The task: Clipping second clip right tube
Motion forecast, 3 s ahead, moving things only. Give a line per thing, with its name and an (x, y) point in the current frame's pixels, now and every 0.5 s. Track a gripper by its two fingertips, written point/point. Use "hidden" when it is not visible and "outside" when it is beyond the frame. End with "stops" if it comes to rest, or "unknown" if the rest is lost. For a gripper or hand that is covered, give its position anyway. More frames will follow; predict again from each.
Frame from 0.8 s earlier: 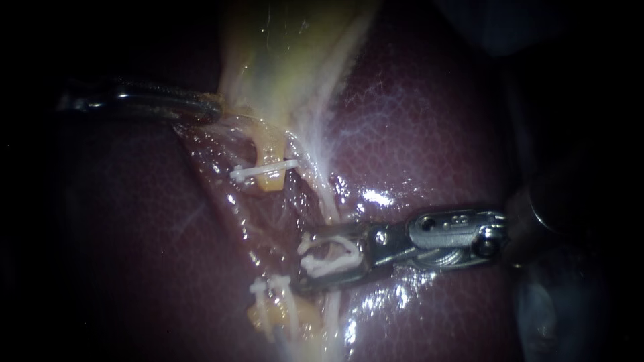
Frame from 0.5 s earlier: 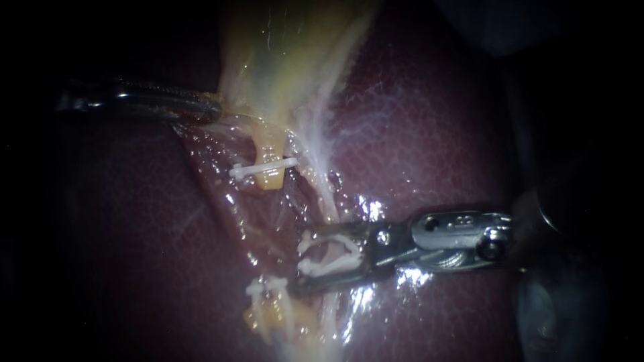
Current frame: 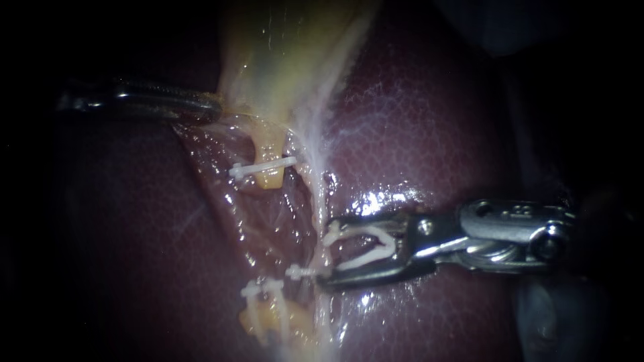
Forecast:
white surgical clip: (361, 247) (346, 249) (331, 250) (318, 252) (309, 254) (306, 255) (304, 255)
right gripper: (329, 222)/(317, 284) (315, 229)/(302, 281) (301, 235)/(288, 278) (287, 242)/(275, 277) (273, 250)/(267, 278) (262, 256)/(261, 276) (256, 260)/(257, 275)

